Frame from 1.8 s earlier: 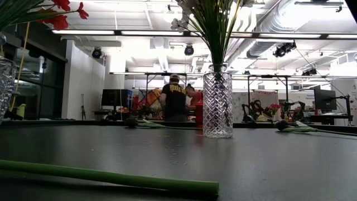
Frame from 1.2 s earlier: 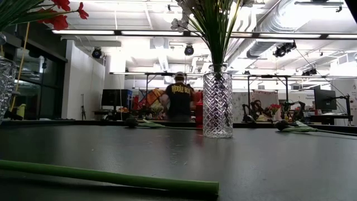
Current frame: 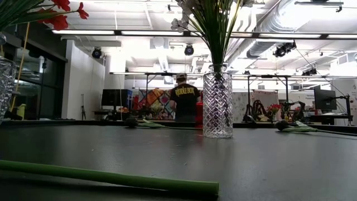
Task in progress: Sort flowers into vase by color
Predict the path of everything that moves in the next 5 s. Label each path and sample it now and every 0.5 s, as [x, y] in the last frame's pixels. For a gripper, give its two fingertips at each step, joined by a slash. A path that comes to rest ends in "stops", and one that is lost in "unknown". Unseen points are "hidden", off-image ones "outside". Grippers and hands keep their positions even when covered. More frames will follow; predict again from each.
cut-glass vase with red flowers: [6, 73] [6, 73] [6, 73] [6, 73] [6, 73] [6, 73] [6, 73] [6, 73] [6, 73] [2, 66] [1, 64]
right gripper: outside outside outside [162, 31]/[117, 0] [165, 75]/[110, 0] [163, 75]/[108, 3] [164, 74]/[109, 3] [163, 74]/[109, 4] [162, 74]/[109, 7] [162, 74]/[109, 7] [161, 73]/[107, 4]

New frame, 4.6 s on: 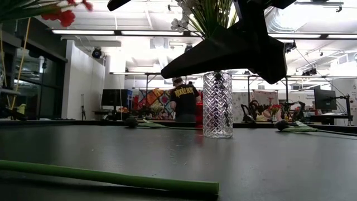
right gripper: [162, 74]/[109, 7] [161, 73]/[107, 3] [155, 70]/[106, 1] [138, 49]/[103, 0] [177, 0]/[156, 0] outside [277, 16]/[255, 8] [275, 46]/[256, 40] [296, 101]/[277, 98] [309, 126]/[293, 125] [307, 129]/[297, 128]

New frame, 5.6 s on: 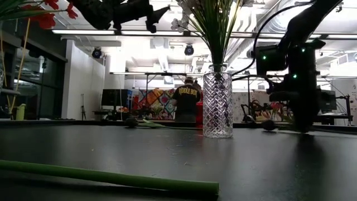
dark tulip with green stem: [300, 127] [269, 95] [237, 64] [217, 44] [215, 45] [215, 52] [217, 66] hidden hidden hidden hidden
right gripper: [305, 132]/[302, 131] [271, 98]/[269, 96] [238, 63]/[236, 61] [216, 42]/[215, 40] [214, 43]/[213, 40] [215, 50]/[214, 47] [217, 54]/[209, 50] [224, 61]/[216, 55] [228, 79]/[222, 74] [228, 100]/[218, 97] [228, 122]/[215, 120]

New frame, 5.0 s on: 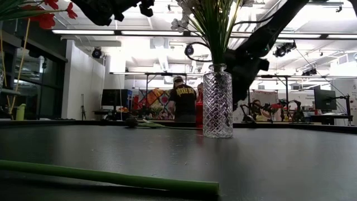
dark tulip with green stem: [162, 125] [162, 125] [162, 125] [187, 126] [212, 127] [218, 125] [216, 128] [216, 128] [216, 128] [217, 124] [216, 76]
right gripper: [228, 122]/[215, 120] [218, 123]/[210, 121] [210, 128]/[208, 127] [241, 129]/[239, 128] [272, 129]/[269, 129] [281, 118]/[278, 117] [272, 118]/[267, 113] [243, 119]/[237, 111] [219, 130]/[212, 124] [220, 125]/[217, 124] [217, 76]/[216, 74]

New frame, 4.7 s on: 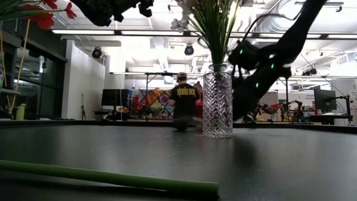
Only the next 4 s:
dark tulip with green stem: hidden hidden [204, 75] [197, 71] stops
dark tulip with green stem: [219, 121] [215, 46] [211, 35] [218, 30] [228, 29] [219, 40] [209, 51] [205, 56] [202, 59]
right gripper: [223, 122]/[221, 121] [214, 46]/[213, 44] [211, 35]/[209, 33] [218, 28]/[216, 26] [227, 25]/[225, 23] [216, 36]/[214, 34] [205, 47]/[203, 46] [201, 51]/[198, 50] [199, 53]/[196, 52]

